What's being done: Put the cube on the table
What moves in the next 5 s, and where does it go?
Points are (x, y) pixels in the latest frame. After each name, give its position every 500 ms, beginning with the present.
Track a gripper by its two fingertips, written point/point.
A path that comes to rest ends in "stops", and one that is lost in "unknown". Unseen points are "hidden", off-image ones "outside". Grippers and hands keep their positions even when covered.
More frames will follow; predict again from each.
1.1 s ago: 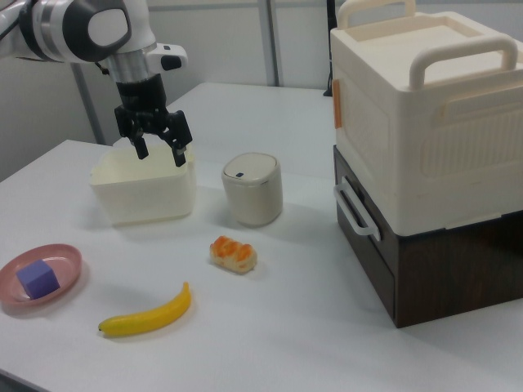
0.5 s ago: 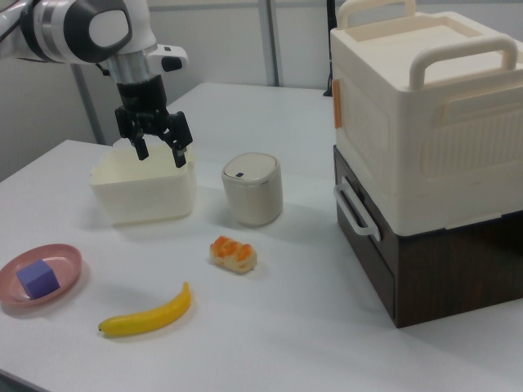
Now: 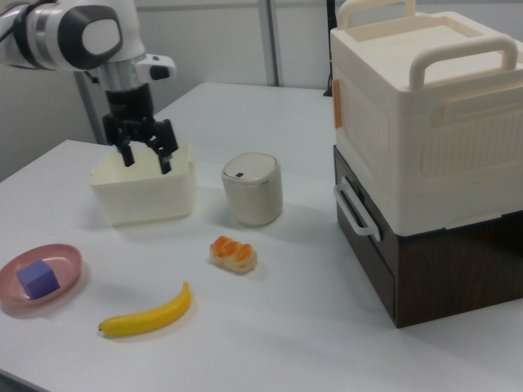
purple cube: (38, 280) (38, 280) (38, 280) (37, 280) (37, 280) (35, 280) (34, 278) (33, 273) (32, 268) (53, 259) (99, 246)
gripper: (166, 173)/(133, 166) (101, 191)/(71, 187) (54, 237)/(26, 232) (41, 271)/(22, 261) (43, 278)/(26, 268) (42, 278)/(25, 268) (52, 274)/(35, 264) (50, 279)/(32, 270) (39, 283)/(26, 277) (49, 243)/(35, 238) (139, 226)/(121, 222)

